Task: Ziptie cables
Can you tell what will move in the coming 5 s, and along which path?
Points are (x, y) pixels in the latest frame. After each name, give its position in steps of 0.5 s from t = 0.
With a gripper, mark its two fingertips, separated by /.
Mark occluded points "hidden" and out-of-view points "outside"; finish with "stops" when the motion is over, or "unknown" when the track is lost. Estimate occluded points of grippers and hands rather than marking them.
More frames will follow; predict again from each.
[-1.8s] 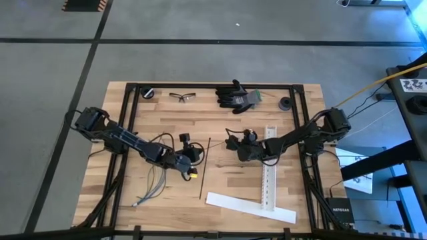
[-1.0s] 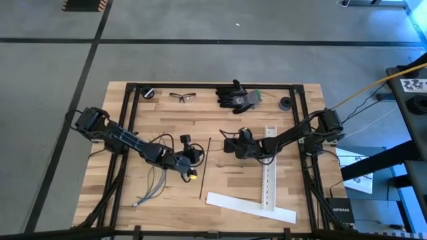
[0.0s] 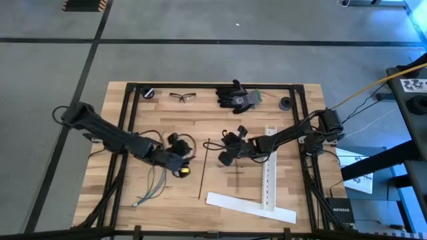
black zip tie: (234, 159) (239, 154) (223, 142) (221, 136) (220, 130) (219, 125) (222, 126) (222, 131) (217, 138) (215, 139) (213, 137)
robot's left gripper: (192, 150)/(195, 156) (193, 159)/(196, 166) (194, 153)/(197, 160) (201, 139)/(203, 144) (213, 144)/(212, 150) (218, 135)/(216, 138) (219, 132)/(217, 134) (217, 143)/(214, 146) (220, 143)/(217, 146) (223, 147)/(221, 149) (219, 155)/(219, 155)
robot's right gripper: (222, 140)/(222, 140) (211, 138)/(211, 138) (199, 128)/(199, 128) (200, 109)/(200, 109) (202, 108)/(202, 108) (203, 105)/(203, 105) (206, 107)/(206, 107) (210, 107)/(210, 107) (207, 112)/(207, 112) stops

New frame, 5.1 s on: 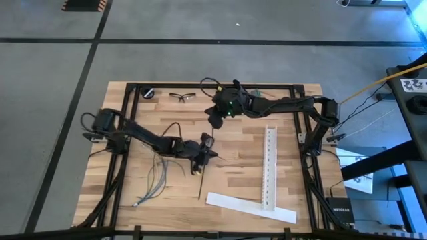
black zip tie: (213, 135) (210, 130) (209, 135) (207, 140) (206, 142) (209, 138) (210, 138) (208, 139) stops
robot's left gripper: (217, 155)/(217, 155) (208, 147)/(208, 147) (209, 145)/(209, 145) (207, 147)/(207, 147) (206, 152)/(206, 152) stops
robot's right gripper: (205, 112)/(205, 112) (206, 116)/(206, 116) (201, 123)/(201, 123) (202, 132)/(202, 132) (204, 136)/(204, 136) (213, 127)/(215, 123) (214, 128)/(219, 125) (209, 130)/(214, 128) (207, 130)/(212, 129) (206, 131)/(210, 129) (210, 128)/(215, 124)

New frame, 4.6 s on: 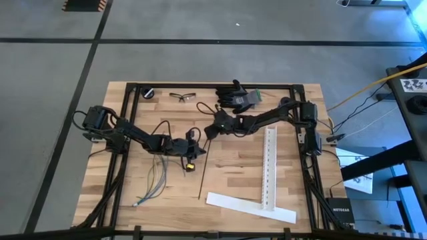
black zip tie: (205, 169) (205, 169) (205, 169) (205, 169) (205, 169) (205, 169) (205, 169) (205, 169) (207, 172) (209, 176) (210, 179)
robot's left gripper: (206, 153)/(206, 153) (206, 153)/(206, 153) (206, 154)/(206, 154) (206, 154)/(206, 154) (206, 155)/(206, 155) (206, 156)/(206, 156) (206, 161)/(206, 161) (206, 160)/(206, 160) (201, 160)/(201, 160) stops
robot's right gripper: (207, 129)/(212, 127) (211, 127)/(216, 124) (216, 130)/(221, 128) (212, 130)/(218, 129) (211, 131)/(218, 129) (211, 133)/(216, 131) (212, 133)/(214, 132) (208, 137)/(208, 137) (207, 141)/(207, 141) (213, 138)/(218, 136) (205, 139)/(212, 139)

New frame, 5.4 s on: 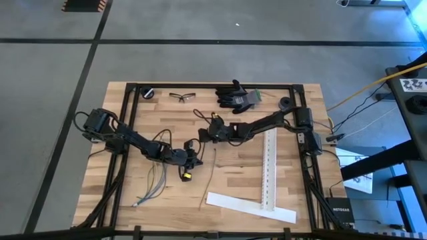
black zip tie: (204, 148) (203, 149) (202, 153) (202, 157) (201, 158) (201, 159) (204, 159) (218, 155) (221, 153) (210, 135) (207, 135)
robot's left gripper: (203, 163)/(203, 163) (202, 164)/(202, 164) (200, 162)/(200, 162) (202, 162)/(202, 162) (198, 162)/(198, 162) (195, 159)/(195, 161) (187, 159)/(187, 163) (181, 163)/(181, 167) (189, 159)/(189, 163) (195, 145)/(197, 151) (200, 141)/(200, 149)
robot's right gripper: (202, 141)/(207, 141) (204, 141)/(204, 141) (198, 141)/(198, 141) (193, 146)/(193, 146) (192, 145)/(192, 145) (195, 147)/(195, 147) (198, 147)/(198, 147) (199, 146)/(199, 146) (197, 143)/(197, 143) (198, 124)/(198, 124) (196, 122)/(196, 122)

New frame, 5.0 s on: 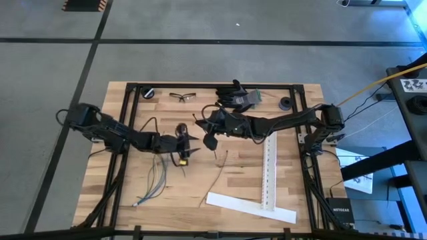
black zip tie: (207, 135) (209, 135) (207, 136) (207, 138) (206, 139) (204, 142) (200, 141) (198, 143) (198, 149) stops
robot's left gripper: (200, 141)/(200, 149) (209, 145)/(207, 148) (212, 151)/(210, 153) (214, 151)/(211, 153) (214, 154)/(212, 155) (212, 163)/(212, 163) (204, 157)/(204, 157) (195, 147)/(195, 147) (197, 151)/(197, 151) stops
robot's right gripper: (196, 122)/(196, 122) (198, 118)/(198, 118) (198, 119)/(198, 119) (196, 120)/(196, 120) (196, 121)/(196, 121) (196, 121)/(196, 121) (195, 123)/(195, 123) (196, 130)/(196, 130) (194, 140)/(194, 140) stops

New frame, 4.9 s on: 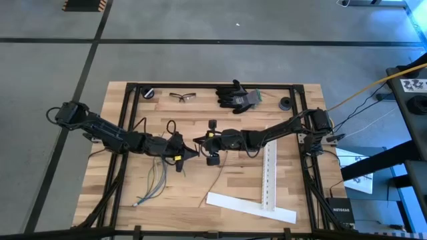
robot's right gripper: (193, 141)/(193, 141) (194, 141)/(194, 141) (195, 145)/(195, 145) (197, 146)/(197, 146) (198, 150)/(198, 150) (199, 152)/(199, 152) (200, 155)/(200, 155) (200, 151)/(199, 151) (196, 151)/(196, 146) (196, 156)/(195, 151) (194, 157)/(193, 152)

